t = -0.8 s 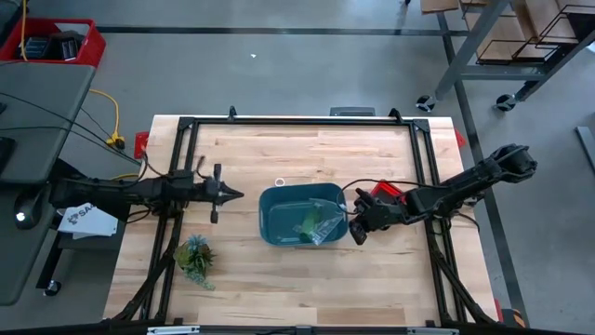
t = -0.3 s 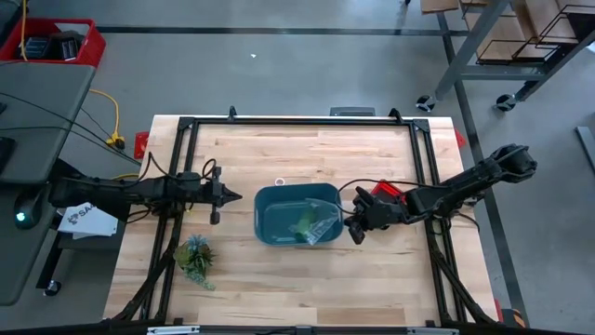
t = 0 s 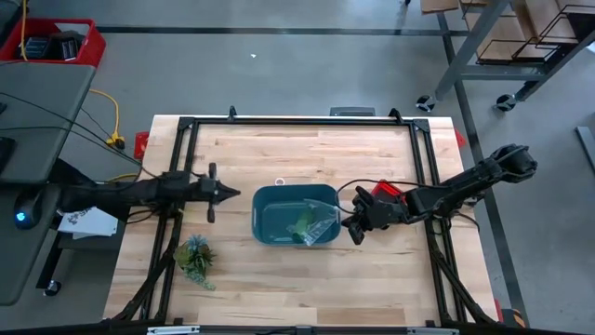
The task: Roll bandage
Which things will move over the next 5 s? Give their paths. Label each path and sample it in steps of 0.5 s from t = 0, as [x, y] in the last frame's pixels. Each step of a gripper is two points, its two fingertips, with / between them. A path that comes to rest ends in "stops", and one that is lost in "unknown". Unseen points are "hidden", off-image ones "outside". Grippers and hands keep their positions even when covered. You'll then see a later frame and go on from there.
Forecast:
robot's left gripper: [240, 194]/[240, 194] [232, 183]/[232, 183] stops
robot's right gripper: [340, 223]/[340, 223] [338, 216]/[338, 216] [347, 216]/[347, 216] [355, 199]/[355, 199] [361, 206]/[361, 206] [359, 196]/[359, 196] [364, 196]/[364, 196] [373, 184]/[373, 184] stops

